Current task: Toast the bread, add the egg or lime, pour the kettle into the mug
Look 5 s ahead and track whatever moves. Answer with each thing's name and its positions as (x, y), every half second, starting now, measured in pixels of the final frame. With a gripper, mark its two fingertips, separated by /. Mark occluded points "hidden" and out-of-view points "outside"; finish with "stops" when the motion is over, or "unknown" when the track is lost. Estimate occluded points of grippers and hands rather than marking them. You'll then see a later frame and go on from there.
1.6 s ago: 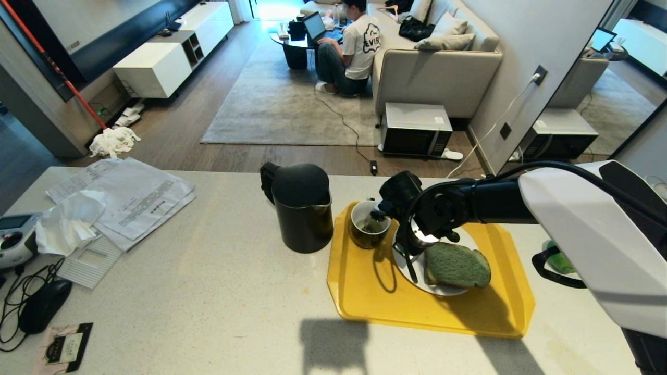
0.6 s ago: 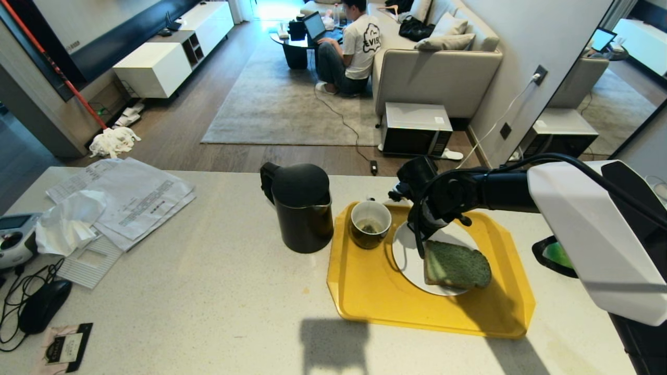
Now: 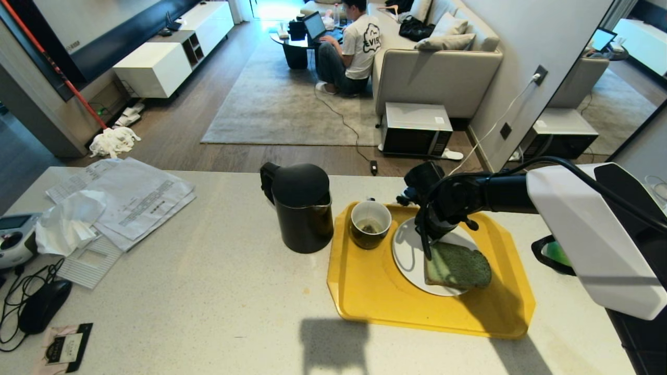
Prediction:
robot's right gripper: (436, 234)/(448, 223) (438, 237)/(453, 224) (437, 241)/(462, 219) (443, 225)/(478, 201) (487, 197)/(530, 175) (637, 152)/(638, 152) outside outside outside outside outside

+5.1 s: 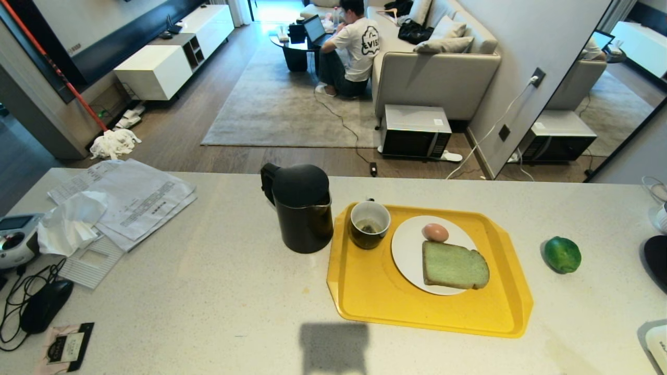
robot's left gripper: outside outside outside outside outside outside (39, 180)/(41, 180) (103, 233)/(104, 233) (128, 242)/(136, 243) (154, 222)/(176, 228) (180, 203)/(203, 219)

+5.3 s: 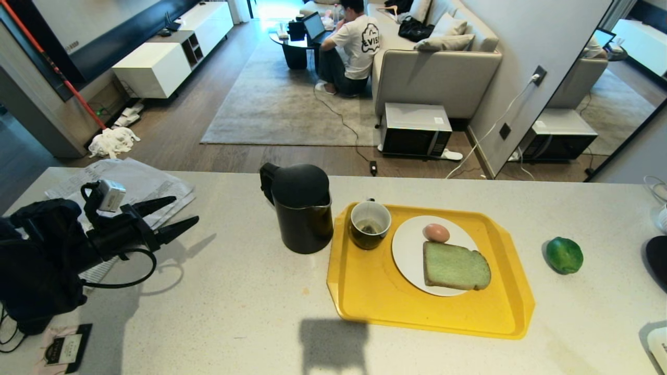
robot's left gripper: (187, 198)/(209, 217) (194, 197)/(215, 218) (203, 194)/(226, 215) (223, 180)/(247, 202) (236, 173)/(261, 195) (233, 172)/(258, 193) (247, 169)/(270, 190) (259, 171)/(282, 191) (264, 168)/(286, 187) (274, 161)/(296, 180) (283, 163)/(304, 180)

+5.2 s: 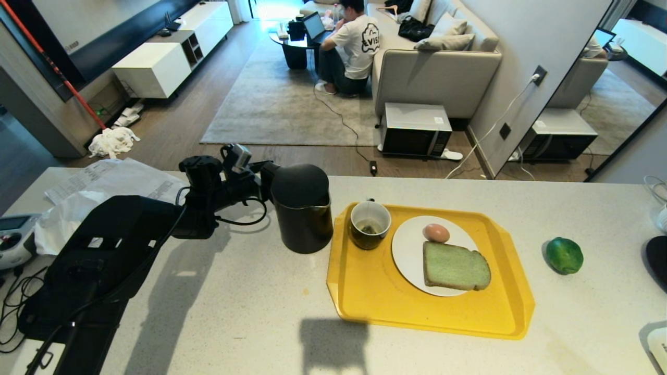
black electric kettle: (301, 207) (301, 206) (298, 202) (286, 188) (275, 157) (264, 124) (251, 88) (250, 70) (259, 74) stops
robot's left gripper: (285, 163)/(306, 181) (291, 165)/(307, 179) (296, 166)/(302, 172) (283, 146)/(291, 151) (267, 113)/(275, 116) (260, 82)/(270, 85) (219, 29)/(232, 31) (223, 21)/(236, 24) (237, 25)/(250, 28) (241, 27)/(254, 31) (237, 19)/(251, 23)

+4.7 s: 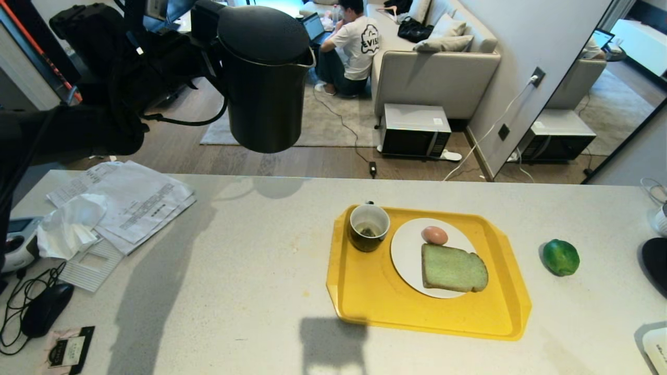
brown egg: (435, 235) (434, 236) (434, 236) (434, 236) (434, 236) (434, 236) (434, 236) (440, 228) (450, 218) stops
black electric kettle: (262, 77) (260, 73) (257, 71) (254, 63) (244, 67) (234, 71) (233, 70) (239, 68) (247, 70) (259, 80) (277, 101)
robot's left gripper: (241, 25)/(254, 29) (237, 18)/(251, 23) (234, 15)/(249, 20) (231, 6)/(245, 11) (206, 14)/(222, 18) (193, 23)/(211, 28) (196, 18)/(214, 23) (197, 14)/(216, 19) (205, 19)/(224, 24) (221, 25)/(239, 33) (250, 48)/(266, 59)

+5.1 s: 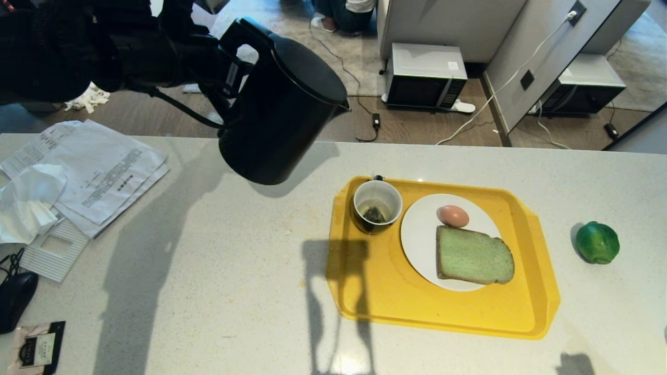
black electric kettle: (279, 104) (290, 121) (289, 129) (274, 133) (285, 137) (303, 145) (312, 156) stops
robot's left gripper: (254, 50)/(269, 62) (271, 66)/(285, 80) (270, 73)/(283, 87) (259, 75)/(272, 90) (275, 79)/(286, 95) (294, 88)/(304, 104) (309, 101)/(318, 118) (309, 110)/(317, 128) (310, 112)/(317, 130) (306, 107)/(313, 126) (310, 105)/(317, 124)

